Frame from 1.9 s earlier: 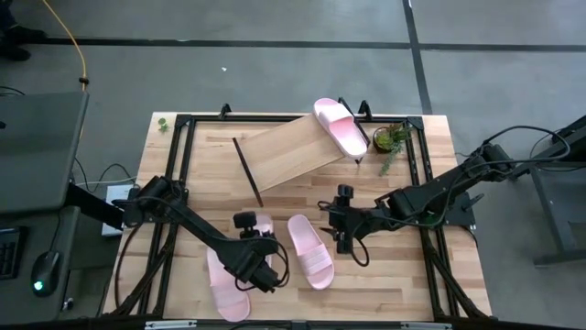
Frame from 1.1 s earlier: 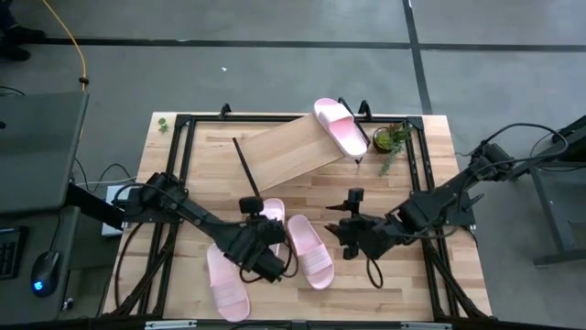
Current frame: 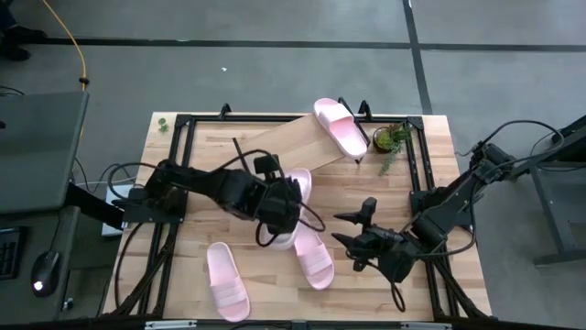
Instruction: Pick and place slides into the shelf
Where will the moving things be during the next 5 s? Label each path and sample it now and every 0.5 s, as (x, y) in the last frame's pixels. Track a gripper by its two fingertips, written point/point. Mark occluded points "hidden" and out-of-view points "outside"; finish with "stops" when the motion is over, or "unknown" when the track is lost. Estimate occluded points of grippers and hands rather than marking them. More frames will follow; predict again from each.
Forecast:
pink slide sandal: (289, 210) (292, 195) (289, 204) (296, 213) (301, 218) (303, 215) (305, 216) (306, 218) (305, 219) (306, 219) (307, 215)
robot's left gripper: (289, 186)/(289, 187) (289, 174)/(289, 175) (290, 182)/(290, 183) (300, 193)/(300, 194) (304, 196)/(304, 197) (306, 194)/(306, 195) (309, 195)/(309, 196) (311, 197)/(311, 198) (310, 197)/(310, 198) (303, 187)/(303, 197) (285, 161)/(288, 176)
robot's right gripper: (332, 234)/(334, 217) (317, 242)/(319, 226) (307, 246)/(308, 232) (307, 246)/(308, 232) (305, 248)/(306, 234) (303, 250)/(304, 235) (300, 248)/(301, 233) (294, 247)/(295, 232) (294, 241)/(294, 239) (295, 242)/(295, 240) (301, 237)/(301, 234)

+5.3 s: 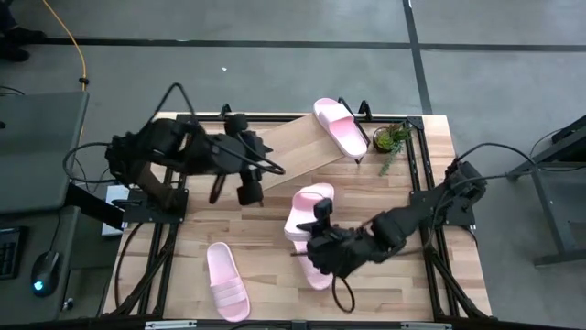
pink slide sandal: (309, 213) (309, 187) (321, 157) (318, 143) (315, 128) (312, 126) (313, 134) (315, 133) (319, 131) (323, 129) (324, 129)
wooden shelf with black frame: (296, 151) (296, 151) (296, 151) (296, 151) (296, 151) (296, 151) (296, 151) (296, 150) (300, 146) (304, 143) (304, 141)
robot's left gripper: (273, 151)/(276, 165) (266, 151)/(268, 165) (260, 147)/(262, 161) (260, 146)/(261, 160) (260, 146)/(261, 160) (260, 146)/(261, 160) (259, 146)/(261, 160) (259, 151)/(260, 165) stops
robot's right gripper: (299, 232)/(299, 229) (303, 204)/(302, 200) (324, 171)/(323, 168) (322, 158)/(321, 155) (318, 141)/(318, 138) (314, 136)/(313, 133) (318, 147)/(317, 144) (320, 149)/(319, 146) (326, 138)/(325, 136) (326, 145)/(325, 142) (329, 149)/(326, 138)

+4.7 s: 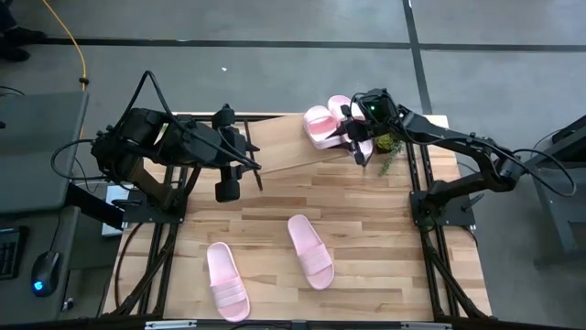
robot's right gripper: (327, 147)/(325, 140) (331, 152)/(328, 139) (332, 158)/(330, 144) (332, 157)/(330, 142) (336, 159)/(333, 144) (334, 158)/(332, 142) (335, 158)/(333, 142) (335, 161)/(334, 144) (343, 170)/(342, 152) (334, 180)/(332, 162) (326, 192)/(322, 174)

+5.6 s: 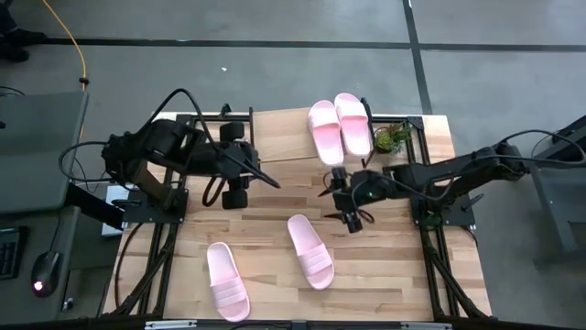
robot's left gripper: (260, 162)/(260, 175) (271, 166)/(271, 180) (267, 151)/(269, 164) (266, 177)/(266, 188) (258, 220)/(256, 230) (248, 250)/(244, 262) (241, 263)/(239, 274) (234, 277)/(232, 287) (228, 277)/(226, 287) (230, 284)/(229, 294) (231, 285)/(229, 294)
robot's right gripper: (323, 216)/(318, 197) (325, 231)/(321, 211) (329, 249)/(325, 228) stops

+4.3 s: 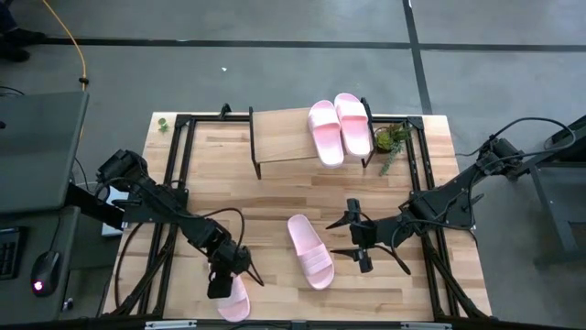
pink slide with striped strap: (228, 282) (228, 282) (228, 282) (229, 286) (229, 288) (229, 288) (235, 284) (243, 278) (251, 266) (260, 253) (268, 232)
robot's left gripper: (228, 281)/(227, 291) (231, 285)/(229, 294) (232, 284)/(230, 293) (233, 286)/(231, 294) (232, 290)/(232, 291) (232, 290)/(232, 290) (237, 291)/(237, 291) (242, 285)/(242, 285) (252, 268)/(252, 268) (261, 253)/(260, 253) (264, 239)/(264, 239)

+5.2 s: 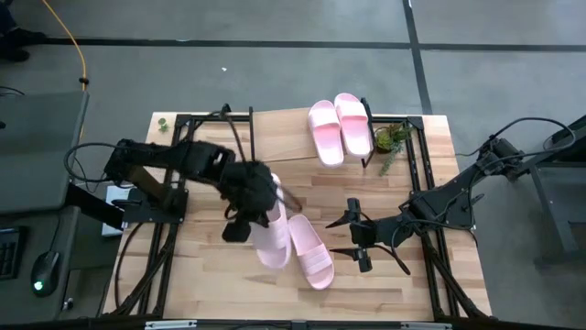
pink slide with striped strap: (271, 222) (277, 190) (274, 160) (272, 141) (272, 136) (271, 136) (270, 136) (274, 137) stops
robot's left gripper: (268, 226)/(268, 226) (275, 194)/(275, 194) (273, 161)/(273, 161) (270, 139)/(270, 139) (268, 130)/(268, 130) (272, 133)/(272, 133) (268, 135)/(268, 135) (265, 133)/(265, 134) (269, 130)/(268, 130) (275, 117)/(275, 119) (259, 123)/(259, 124)
robot's right gripper: (329, 250)/(326, 229) (329, 250)/(326, 229) (323, 228)/(322, 209) (320, 218)/(318, 199) (320, 216)/(317, 197) (320, 216)/(317, 197) (320, 216)/(317, 197) (320, 215)/(317, 197) (319, 210)/(318, 191) (316, 193)/(318, 175) (314, 187)/(316, 170)

